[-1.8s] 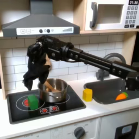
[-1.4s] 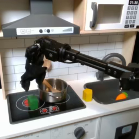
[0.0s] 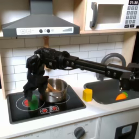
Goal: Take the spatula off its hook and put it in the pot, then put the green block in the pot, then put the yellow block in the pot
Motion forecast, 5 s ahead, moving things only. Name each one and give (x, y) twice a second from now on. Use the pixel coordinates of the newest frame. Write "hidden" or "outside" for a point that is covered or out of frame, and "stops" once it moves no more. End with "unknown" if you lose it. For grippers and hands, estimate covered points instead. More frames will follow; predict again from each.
gripper: (34, 93) (31, 97) (30, 98) (29, 98) (29, 97) (29, 99) (34, 98) (34, 97) (31, 97) (29, 101) (29, 104)

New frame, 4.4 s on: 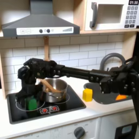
green block: (31, 103) (31, 103) (31, 103) (30, 104) (31, 100) (33, 90) (37, 83) (43, 82) (46, 79) (48, 82) (49, 89)
gripper: (29, 100) (29, 103) (27, 104) (28, 102) (28, 102) (27, 87) (35, 81) (41, 79) (44, 75) (45, 79) (46, 87)

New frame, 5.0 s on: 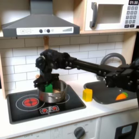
green block: (49, 89) (49, 92) (48, 93) (46, 94) (45, 94) stops
gripper: (46, 87) (47, 90) (48, 91) (45, 82) (43, 71) (48, 78) (51, 84) (51, 84) (58, 87) (57, 88) (55, 94)

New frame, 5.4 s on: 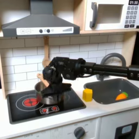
gripper: (57, 97) (57, 102) (56, 105) (57, 105) (58, 105) (57, 105) (57, 104) (56, 105) (56, 106) (57, 105) (57, 94)

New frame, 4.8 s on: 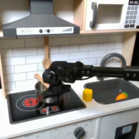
gripper: (57, 98) (59, 91) (64, 90) (71, 86) (83, 89) (85, 89) (84, 89) (88, 87) (92, 87) (90, 91) (90, 92)

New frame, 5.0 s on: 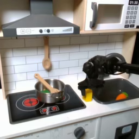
gripper: (90, 92) (88, 91) (88, 90) (88, 90) (88, 93) (89, 94) (88, 97) stops

